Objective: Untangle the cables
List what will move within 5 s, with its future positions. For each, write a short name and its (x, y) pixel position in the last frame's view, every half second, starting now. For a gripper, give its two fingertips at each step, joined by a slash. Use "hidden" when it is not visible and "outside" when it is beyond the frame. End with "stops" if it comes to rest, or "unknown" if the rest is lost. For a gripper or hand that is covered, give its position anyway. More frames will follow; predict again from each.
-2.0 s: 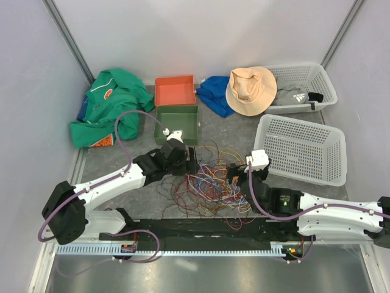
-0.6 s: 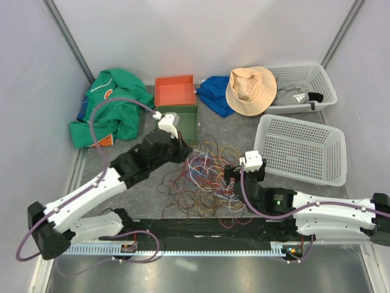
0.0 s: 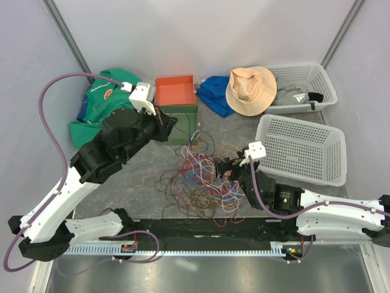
white cable: (206, 169) (204, 167) (207, 166) (219, 156) (227, 158) (227, 157) (223, 157) (220, 159) (215, 168) (205, 166) (189, 142)
blue cable: (222, 190) (219, 192) (221, 191) (226, 190) (228, 191) stops
robot's left gripper: (176, 119)/(176, 119) (172, 102)/(172, 102) (175, 108)/(175, 108) (172, 143)/(172, 143) (178, 172)/(183, 171) (174, 166)/(188, 166) (201, 167)/(212, 174) (212, 162)/(224, 168) (211, 159)/(211, 159) (184, 156)/(184, 156) (160, 120)/(160, 120)
robot's right gripper: (215, 157)/(237, 152) (195, 160)/(215, 151) (202, 153)/(202, 153) (228, 134)/(228, 134) (236, 140)/(236, 140) (233, 137)/(233, 137) (223, 140)/(223, 140) (219, 142)/(219, 142) (215, 147)/(234, 139) (221, 153)/(239, 147) (218, 157)/(238, 150)

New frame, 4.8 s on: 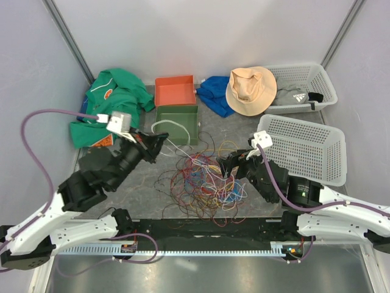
white cable: (192, 154) (184, 117) (185, 105) (189, 105) (186, 106) (201, 118) (216, 131) (230, 138) (225, 140) (218, 142) (218, 143)
robot's left gripper: (168, 133)/(168, 133) (166, 89)/(166, 89) (176, 68)/(176, 68) (180, 73)/(180, 73) (175, 77)/(175, 77) (159, 96)/(159, 96) (164, 131)/(182, 135) (162, 133)/(181, 139) (198, 134)/(210, 155) (206, 133)/(218, 154) (220, 133)/(233, 152)
robot's right gripper: (218, 157)/(237, 150) (216, 157)/(236, 150) (205, 148)/(225, 138) (182, 148)/(201, 137) (188, 129)/(194, 127) (209, 96)/(209, 96) (227, 82)/(227, 82) (227, 82)/(227, 82) (220, 92)/(220, 92) (212, 100)/(212, 100) (207, 104)/(207, 104)

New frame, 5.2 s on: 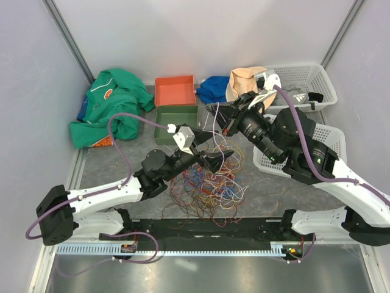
white cable: (218, 143) (220, 141) (220, 141) (217, 142) (215, 137) (212, 128) (194, 98) (147, 71) (163, 65) (155, 64) (159, 65)
robot's left gripper: (219, 132)/(233, 150) (185, 129)/(201, 149) (213, 152)/(217, 178) (227, 143)/(233, 165) (240, 143)/(241, 146) (230, 141)/(230, 141) (204, 95)/(204, 95) (184, 44)/(184, 44) (185, 37)/(185, 37) (183, 37)/(183, 37) (181, 44)/(181, 44)
robot's right gripper: (210, 104)/(210, 104) (215, 102)/(215, 102) (214, 103)/(214, 103) (209, 105)/(209, 105) (208, 113)/(208, 113) (213, 117)/(225, 113) (236, 123)/(257, 119) (237, 142)/(258, 140) (235, 150)/(256, 148) (234, 152)/(255, 150) (228, 161)/(249, 158)

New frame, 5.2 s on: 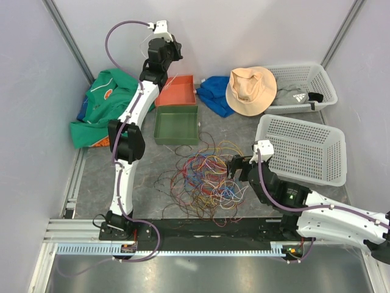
white cable: (161, 66) (170, 78) (178, 88) stops
blue cable: (227, 192) (227, 192) (227, 192) (227, 192) (227, 192) (226, 191) (216, 181) (207, 172) (205, 175) (205, 175) (214, 164)
yellow cable: (218, 173) (218, 173) (218, 173) (218, 173) (218, 173) (218, 173) (211, 171) (205, 169) stops
robot's left gripper: (180, 45)/(180, 45) (174, 57)/(188, 55) (172, 64)/(185, 62) (199, 94)/(214, 94) (203, 148)/(218, 151) (212, 183)/(227, 189) (215, 190)/(215, 190) (194, 164)/(194, 164) (190, 165)/(190, 165) (189, 165)/(189, 165) (187, 167)/(187, 167)
robot's right gripper: (227, 161)/(248, 158) (226, 161)/(247, 159) (226, 160)/(247, 158) (228, 162)/(248, 160) (230, 163)/(250, 162) (231, 173)/(250, 172) (235, 172)/(255, 171) (232, 170)/(250, 167) (212, 167)/(223, 161) (206, 173)/(214, 168) (219, 163)/(219, 163)

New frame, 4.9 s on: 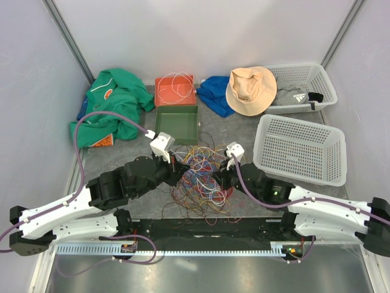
blue cable: (205, 175) (240, 135) (251, 121) (251, 118) (251, 119) (244, 121) (194, 125) (216, 129) (222, 131) (228, 134) (265, 130)
yellow cable: (202, 170) (205, 176) stops
robot's left gripper: (189, 166)/(189, 166) (179, 174)/(186, 176) (166, 175)/(186, 178) (196, 159)/(211, 172) (230, 142)/(244, 158) (227, 132)/(227, 132) (212, 90)/(212, 90) (223, 106)/(223, 106) (227, 115)/(227, 115) (226, 120)/(226, 121) (190, 145)/(210, 155)
robot's right gripper: (211, 172)/(211, 172) (247, 127)/(247, 127) (260, 106)/(260, 106) (259, 100)/(259, 100) (257, 106)/(257, 106) (263, 119)/(280, 112) (240, 142)/(262, 133) (226, 144)/(244, 130) (223, 143)/(239, 129) (221, 136)/(221, 136) (268, 115)/(268, 115)

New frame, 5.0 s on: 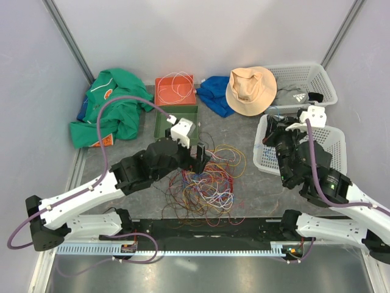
blue cable: (268, 129) (262, 135) hidden hidden hidden hidden hidden hidden hidden hidden hidden
yellow cable: (205, 179) (205, 179) (205, 179) (205, 179) (206, 177) (208, 175) (209, 172) (211, 165) (206, 156) (197, 148) (185, 117)
robot's left gripper: (189, 147)/(209, 157) (180, 166)/(199, 173) (182, 168)/(200, 174) (181, 169)/(199, 175) (181, 174)/(200, 179) (178, 172)/(196, 176) (173, 166)/(192, 170) (184, 150)/(199, 165) (197, 147)/(213, 161) (200, 136)/(200, 136) (178, 86)/(178, 86)
robot's right gripper: (269, 115)/(269, 115) (279, 106)/(279, 106) (299, 113)/(299, 113) (267, 118)/(286, 128) (224, 164)/(241, 163) (214, 174)/(219, 173) (217, 147)/(217, 147) (218, 121)/(218, 121) (216, 121)/(216, 121) (224, 128)/(239, 121) (226, 139)/(245, 134)

